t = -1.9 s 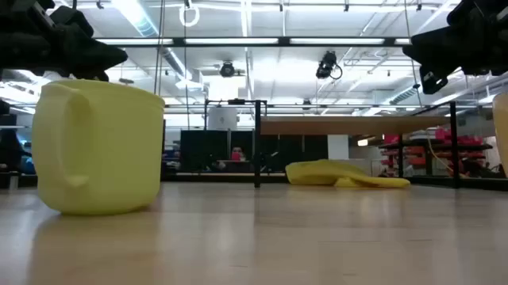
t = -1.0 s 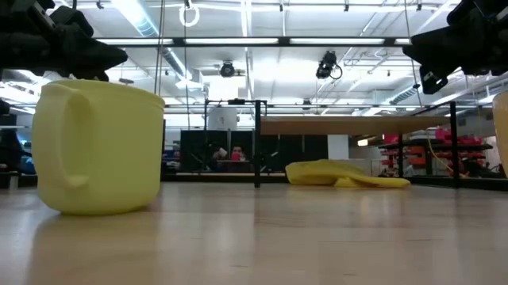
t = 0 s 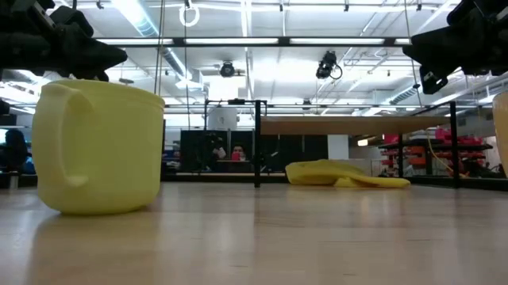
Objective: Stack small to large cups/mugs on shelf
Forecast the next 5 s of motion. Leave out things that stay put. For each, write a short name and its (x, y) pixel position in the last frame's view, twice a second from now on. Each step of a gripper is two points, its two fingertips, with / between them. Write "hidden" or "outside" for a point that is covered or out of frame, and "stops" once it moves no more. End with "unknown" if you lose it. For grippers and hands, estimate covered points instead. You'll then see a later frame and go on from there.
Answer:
robot's left gripper: (127, 58)/(126, 57) (131, 47)/(130, 44) (137, 40)/(136, 37) (132, 21)/(132, 19) outside outside (112, 41)/(113, 39) (106, 84)/(112, 83) (119, 108)/(128, 105) (124, 114)/(133, 110) (128, 126)/(137, 123)
robot's right gripper: (409, 44)/(402, 53) (409, 43)/(402, 52) outside outside outside outside outside outside/(405, 8) (400, 14)/(402, 25) stops

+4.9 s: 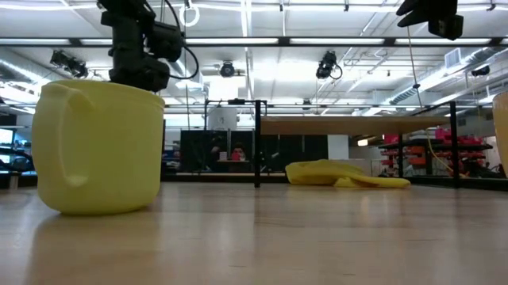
black tumbler cup: hidden hidden (164, 149) (183, 141) (217, 131) (244, 133) (256, 134) (256, 132) (261, 138) (266, 142) (266, 144)
robot's left gripper: (127, 124)/(136, 121) (135, 128)/(142, 126) (144, 126)/(144, 125) (171, 116)/(172, 116) (186, 126)/(188, 125) (230, 114)/(232, 112) (238, 116)/(239, 116) (238, 115)/(239, 114) (239, 124)/(241, 123) (249, 120)/(253, 117) (250, 117)/(258, 110)
robot's right gripper: (399, 17)/(400, 28) (399, 17)/(400, 28) (398, 19)/(399, 29) (391, 35)/(393, 44) (382, 50)/(384, 58) (365, 60)/(368, 67) (356, 72)/(358, 78) (348, 68)/(351, 75) (338, 62)/(341, 69) (326, 68)/(328, 75) (326, 69)/(328, 75)

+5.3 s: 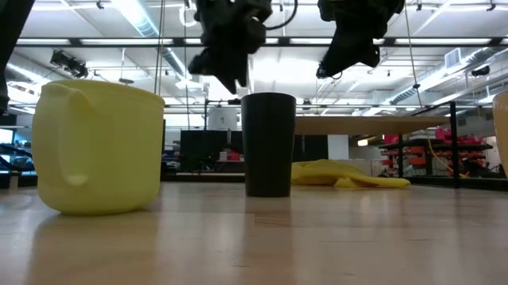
black tumbler cup: (268, 144) (273, 144) (278, 144) (283, 144) (294, 144) (301, 144) stops
robot's left gripper: (234, 95)/(243, 88) (164, 113)/(168, 112) (209, 125)/(216, 120) (244, 114)/(251, 107) (257, 119)/(264, 111) (259, 84)/(265, 76) (269, 76)/(273, 72) (274, 97)/(280, 92) (278, 104)/(287, 98) (275, 117)/(284, 112) (280, 116)/(284, 114)
robot's right gripper: (326, 69)/(329, 76) (338, 65)/(340, 72) (324, 69)/(328, 77) (317, 93)/(321, 99) (316, 102)/(320, 108) (331, 80)/(334, 87) (365, 72)/(368, 78) (373, 68)/(375, 74) stops

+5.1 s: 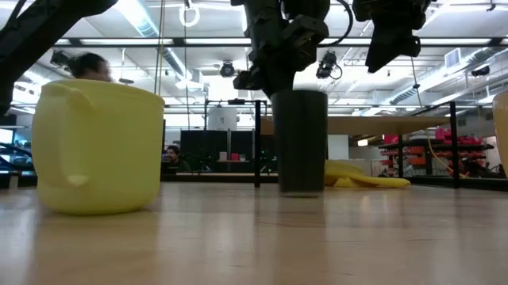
black tumbler cup: (300, 142) (304, 99) (303, 83) (299, 69) (288, 72) (283, 76) (282, 79) (280, 84) (284, 86) (287, 87) (291, 87)
robot's left gripper: (283, 113)/(285, 112) (284, 83)/(284, 83) (285, 71)/(285, 71) (273, 58)/(273, 58) (268, 63)/(268, 63) (266, 66)/(266, 66) (265, 67)/(265, 67) (267, 67)/(267, 67) (271, 73)/(272, 72) (276, 71)/(278, 69) (277, 71)/(282, 66)
robot's right gripper: (369, 67)/(372, 72) (368, 65)/(371, 71) (359, 54)/(361, 60) (344, 63)/(348, 67) (322, 77)/(324, 78) (314, 87)/(314, 87) (303, 99)/(303, 99) (303, 101)/(303, 101) (304, 103)/(304, 103) stops

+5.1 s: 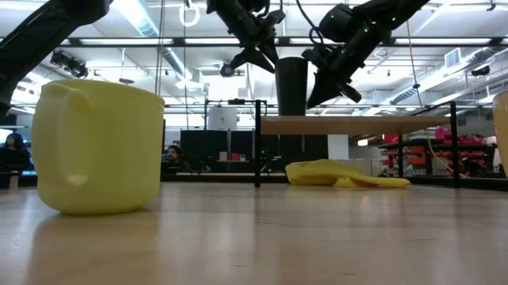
yellow plastic mug: (98, 147) (98, 147) (98, 147) (98, 147) (98, 147) (98, 147) (98, 147) (98, 147) (98, 147) (98, 147) (119, 147)
robot's left gripper: (275, 71)/(280, 66) (259, 57)/(264, 52) (248, 63)/(252, 60) (251, 62)/(254, 59) (251, 62)/(254, 59) (237, 67)/(239, 64) (221, 39)/(224, 36) (221, 4)/outside (172, 37)/(175, 35) (76, 45)/(78, 44) (7, 80)/(15, 74)
robot's right gripper: (309, 106)/(309, 106) (322, 90)/(322, 90) (308, 86)/(309, 86) (302, 93)/(302, 93) (301, 94)/(301, 94) (315, 79)/(315, 79) (384, 34)/(384, 35) (434, 33)/(434, 34) (447, 32)/(448, 33) (437, 43)/(437, 44) (432, 51)/(432, 52)

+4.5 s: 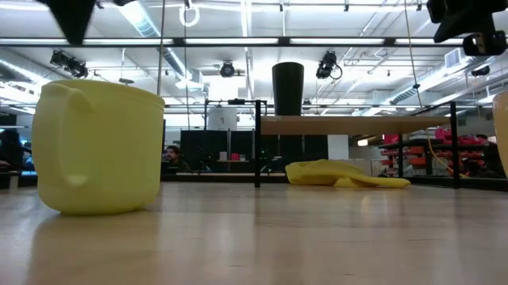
yellow plastic mug: (98, 147) (119, 147) (140, 147) (161, 146) (181, 145) (201, 145) (214, 144) (223, 145) (272, 148) (321, 151) (326, 152)
robot's left gripper: (76, 45)/(78, 44) (7, 80)/(15, 74) (74, 125)/(82, 118) (140, 127)/(147, 121) (193, 129)/(198, 122) (175, 129)/(180, 124) (50, 110)/(55, 104) (95, 106)/(98, 101) (177, 109)/(181, 104) (268, 108)/(270, 103) (270, 123)/(274, 118)
robot's right gripper: (437, 43)/(437, 44) (432, 51)/(432, 52) (429, 49)/(430, 50) (425, 49)/(425, 50) (428, 47)/(428, 48) (477, 39)/(477, 40) outside outside outside outside outside

